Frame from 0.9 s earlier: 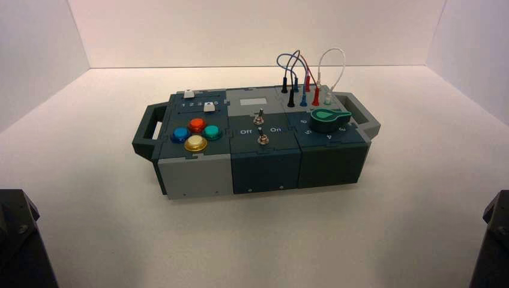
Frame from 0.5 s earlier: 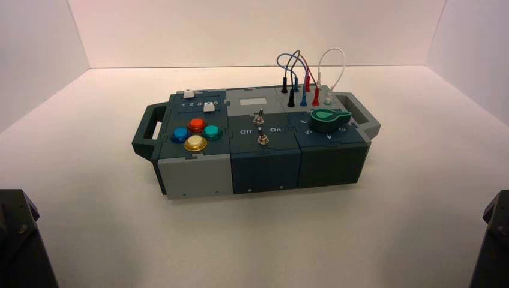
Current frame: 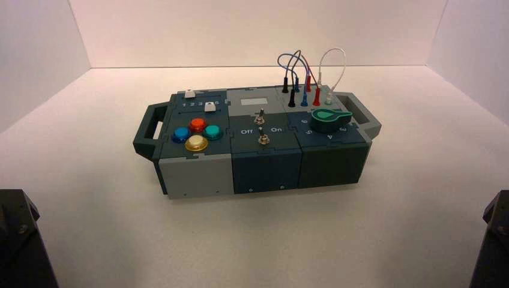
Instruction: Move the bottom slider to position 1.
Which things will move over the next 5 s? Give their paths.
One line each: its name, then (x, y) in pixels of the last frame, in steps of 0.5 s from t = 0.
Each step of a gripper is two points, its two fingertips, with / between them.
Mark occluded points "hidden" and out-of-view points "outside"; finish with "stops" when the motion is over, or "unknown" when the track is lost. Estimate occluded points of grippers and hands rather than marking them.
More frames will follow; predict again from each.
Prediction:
white slider knob: (209, 107) (209, 107) (209, 107) (209, 107) (209, 107) (209, 107) (209, 107) (209, 107) (207, 107) (198, 108) (186, 108)
robot's left gripper: outside outside outside (106, 26)/(106, 26) (109, 32)/(109, 32) (112, 40)/(112, 40) (115, 45)/(115, 45) (115, 45)/(115, 45) (114, 46)/(115, 46) (114, 49)/(114, 49) (114, 51)/(115, 51)
robot's right gripper: outside outside (373, 1)/(373, 1) (296, 34)/(297, 34) (236, 67)/(237, 67) (229, 94)/(230, 94) (228, 96)/(229, 96) (226, 101)/(227, 101) (222, 104)/(223, 104) (205, 107)/(205, 107) (193, 108)/(193, 108)

